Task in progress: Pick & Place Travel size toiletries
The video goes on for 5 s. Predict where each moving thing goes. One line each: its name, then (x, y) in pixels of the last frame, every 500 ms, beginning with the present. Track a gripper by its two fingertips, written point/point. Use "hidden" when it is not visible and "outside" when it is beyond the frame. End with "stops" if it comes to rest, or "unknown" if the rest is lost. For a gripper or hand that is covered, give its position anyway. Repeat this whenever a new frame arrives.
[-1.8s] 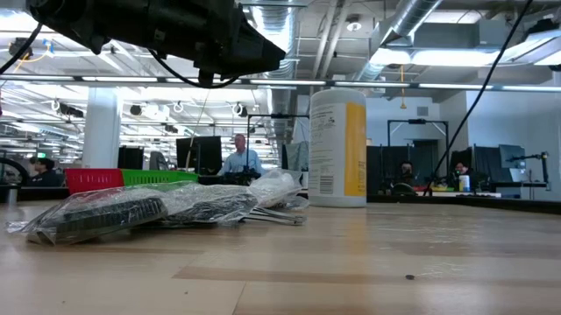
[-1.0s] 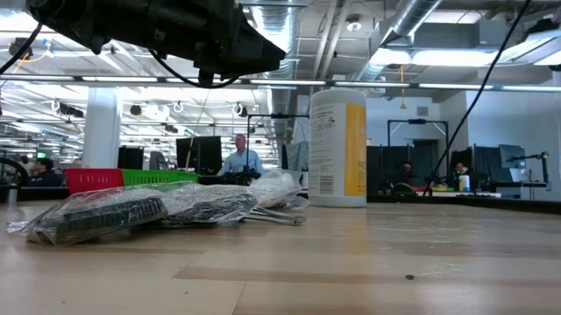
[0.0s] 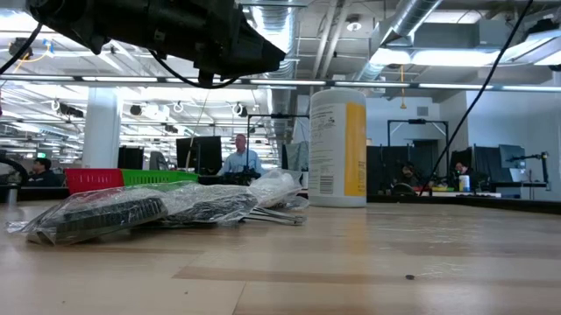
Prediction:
white Vanity Pack packet: (276, 188) (276, 188) (276, 188) (276, 188) (276, 188) (276, 188) (276, 188) (278, 191) (280, 193) (283, 191) (305, 156)
robot's left gripper: (279, 65)/(285, 58) (279, 65)/(285, 58) (279, 65)/(285, 59) (284, 104)/(288, 99) (277, 133)/(279, 129) (275, 157)/(277, 153) (274, 170)/(278, 167) (273, 174)/(276, 172) (275, 186)/(278, 185) (280, 183)/(280, 183) (300, 153)/(300, 153)
robot's right gripper: outside outside outside outside (557, 58)/(541, 69) (496, 76)/(488, 83) (487, 68)/(478, 76) (487, 68)/(478, 75) (487, 67)/(478, 75) (485, 64)/(476, 72) (483, 60)/(473, 68)

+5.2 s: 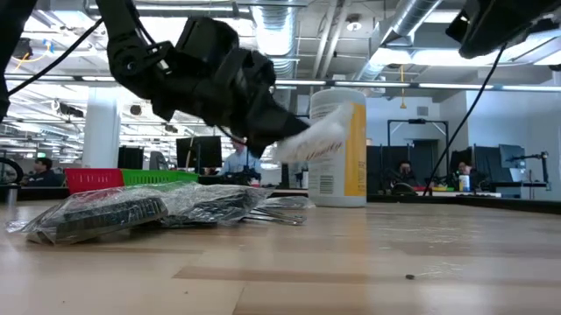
white Vanity Pack packet: (316, 139) (332, 100) (349, 60) (354, 46) (358, 37) (362, 41) (369, 51) (374, 61) hidden hidden hidden
robot's left gripper: (313, 132)/(313, 132) (338, 86)/(338, 86) (343, 67)/(343, 66) (345, 55)/(345, 55) (354, 34)/(354, 33) (354, 38)/(354, 38) (354, 38)/(354, 37) (351, 47)/(351, 47) stops
robot's right gripper: (473, 52)/(463, 60) (430, 14)/(420, 24) outside/(394, 6) outside/(377, 5) (372, 3)/(364, 9) outside (381, 23)/(381, 23) (380, 21)/(380, 21) outside outside outside

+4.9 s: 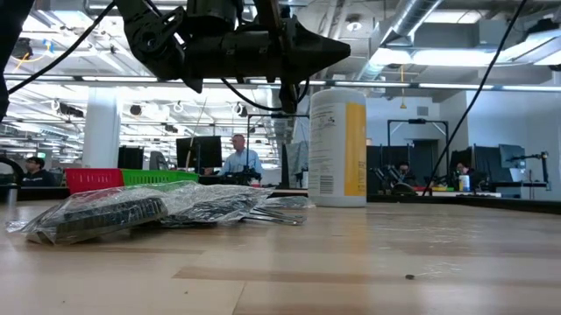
robot's left gripper: (351, 49)/(351, 48) (351, 48)/(351, 47) (351, 47)/(351, 46) (351, 46)/(351, 46) (351, 46)/(351, 46) (351, 46)/(351, 46) (351, 47)/(351, 46) (351, 50)/(351, 49) (345, 88)/(345, 88) (313, 134)/(313, 134) (294, 128)/(294, 128)
robot's right gripper: outside outside outside outside outside outside outside outside outside outside/(551, 61) (450, 71)/(437, 82)

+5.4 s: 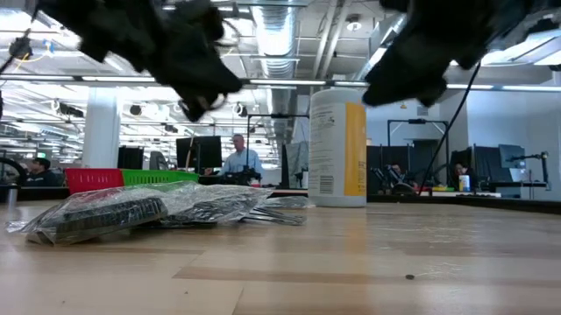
round black item in clear wrapper: (213, 205) (213, 205) (208, 205) (205, 205) (205, 205) (206, 205) (207, 205) (207, 205) (207, 205) (199, 209) (206, 201)
black folding brush in clear wrapper: (101, 216) (101, 216) (88, 218) (76, 220) (73, 222) (72, 222) (71, 222) (69, 223) (62, 224) (45, 228) (40, 229)
robot's left gripper: (243, 90)/(243, 89) (210, 67)/(210, 66) (209, 70)/(209, 70) stops
robot's right gripper: (366, 91)/(363, 105) (307, 123)/(310, 137) (258, 179)/(263, 193) (241, 182)/(247, 196) (233, 155)/(237, 170) (237, 168)/(242, 182) (240, 176)/(245, 189) (242, 182)/(248, 196) (243, 183)/(249, 197) (247, 194)/(248, 195) (248, 171)/(248, 171)

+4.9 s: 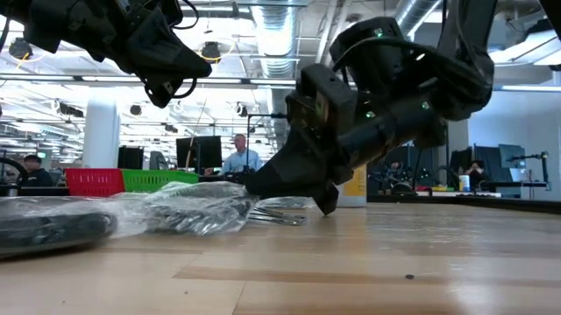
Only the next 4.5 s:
round black item in clear wrapper: (196, 212) (243, 158) (302, 129) (299, 97) (294, 62) (284, 29) (278, 18) (278, 20) (280, 27) (270, 42)
robot's left gripper: (211, 71)/(210, 71) (214, 73)/(214, 73) (230, 61)/(230, 60) (241, 68)/(241, 65) (244, 50)/(241, 33) (246, 35)/(241, 9) (258, 22)/outside (273, 19)/outside (270, 8)/(270, 5) (268, 25)/(267, 24)
robot's right gripper: (248, 188)/(248, 188) (274, 98)/(274, 98) (309, 71)/(309, 71) (312, 53)/(312, 53) (303, 6)/(303, 6) outside outside outside outside (300, 6)/(299, 11)

